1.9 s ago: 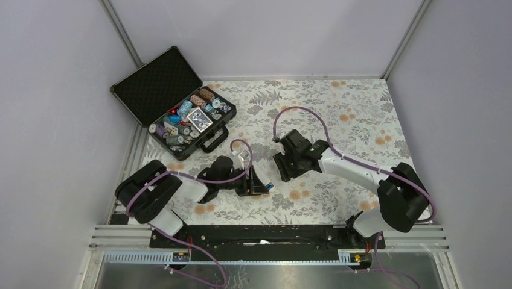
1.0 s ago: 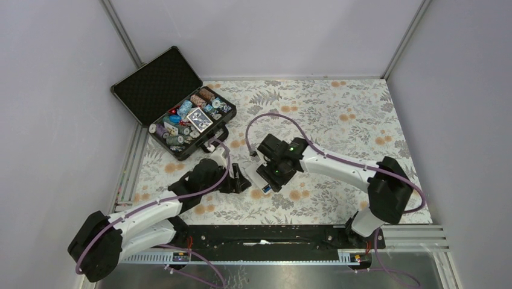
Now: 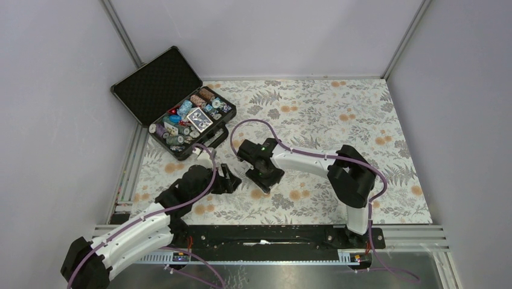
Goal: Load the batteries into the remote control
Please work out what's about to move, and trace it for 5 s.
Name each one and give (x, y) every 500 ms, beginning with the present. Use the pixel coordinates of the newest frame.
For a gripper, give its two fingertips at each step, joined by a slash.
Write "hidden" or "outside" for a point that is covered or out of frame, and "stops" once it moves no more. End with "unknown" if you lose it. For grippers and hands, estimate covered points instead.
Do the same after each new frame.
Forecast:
robot's right gripper: (269, 191)/(277, 183) (269, 192)/(277, 184) (266, 192)/(275, 183) (266, 192)/(275, 184) (267, 193)/(275, 185) (267, 194)/(276, 186) (266, 193)/(274, 185) (265, 193)/(273, 185) (259, 193)/(273, 181) (261, 193)/(277, 179) (272, 185)/(291, 172)

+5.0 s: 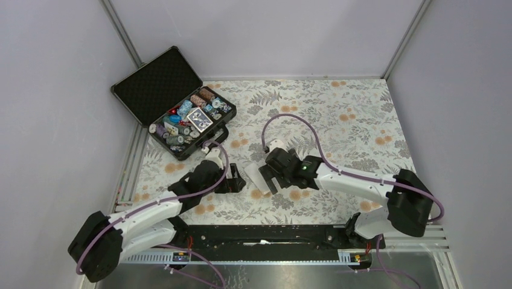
robot's left gripper: (225, 182)/(244, 182) (242, 157)/(254, 156) (258, 152)/(258, 152) (259, 160)/(259, 160) (257, 164)/(257, 164) (252, 170)/(253, 170) (239, 174)/(247, 174) (232, 183)/(245, 181) (242, 186)/(252, 184) stops
robot's right gripper: (272, 185)/(291, 173) (279, 183)/(289, 178) (283, 183)/(283, 183) (282, 185)/(282, 185) (281, 187)/(281, 187) (280, 184)/(281, 184) (276, 181)/(280, 180) (275, 180)/(279, 178) (272, 178)/(279, 175) stops

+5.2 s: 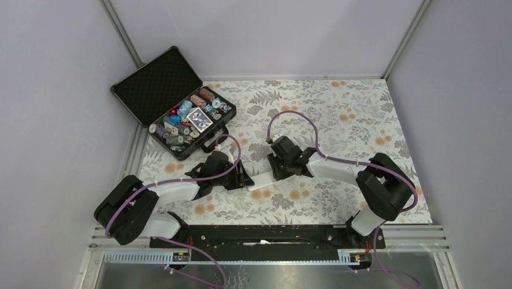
robot's left gripper: (246, 184)/(253, 183) (247, 184)/(252, 183) (248, 184)/(252, 183) (248, 181)/(252, 181) (251, 173)/(256, 172) (247, 168)/(257, 167) (236, 174)/(248, 173) (237, 179)/(248, 176) (236, 178)/(248, 176) (238, 176)/(251, 174) (249, 174)/(257, 171)
robot's right gripper: (274, 176)/(280, 174) (274, 177)/(279, 174) (274, 177)/(279, 175) (274, 178)/(281, 176) (272, 182)/(287, 174) (268, 188)/(283, 177) (263, 190)/(276, 180) (264, 188)/(275, 179) (265, 188)/(275, 180) (269, 186)/(281, 179) (273, 180)/(283, 176)

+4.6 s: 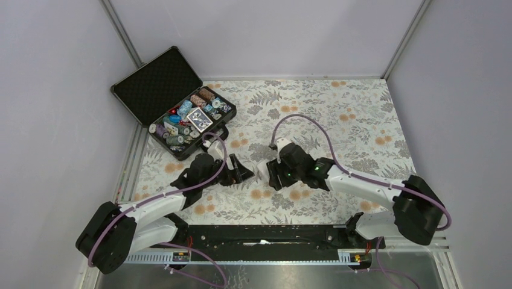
white remote control: (266, 174) (266, 173) (264, 173) (260, 174) (259, 174) (260, 175) (260, 176) (259, 178) (258, 182) stops
robot's left gripper: (241, 175)/(253, 173) (254, 172)/(259, 169) (258, 168)/(258, 167) (258, 166)/(257, 166) (259, 166)/(258, 166) (260, 167)/(260, 166) (260, 168)/(263, 166) (254, 169)/(264, 167) (255, 176)/(266, 174) (254, 175)/(271, 173) (250, 173)/(270, 172)
robot's right gripper: (271, 183)/(282, 177) (269, 181)/(278, 177) (263, 179)/(268, 178) (260, 179)/(263, 180) (259, 179)/(262, 179) (263, 180)/(268, 178) (272, 179)/(283, 174) (282, 173)/(298, 170) (285, 174)/(302, 171) (283, 174)/(302, 170) (285, 171)/(304, 167)

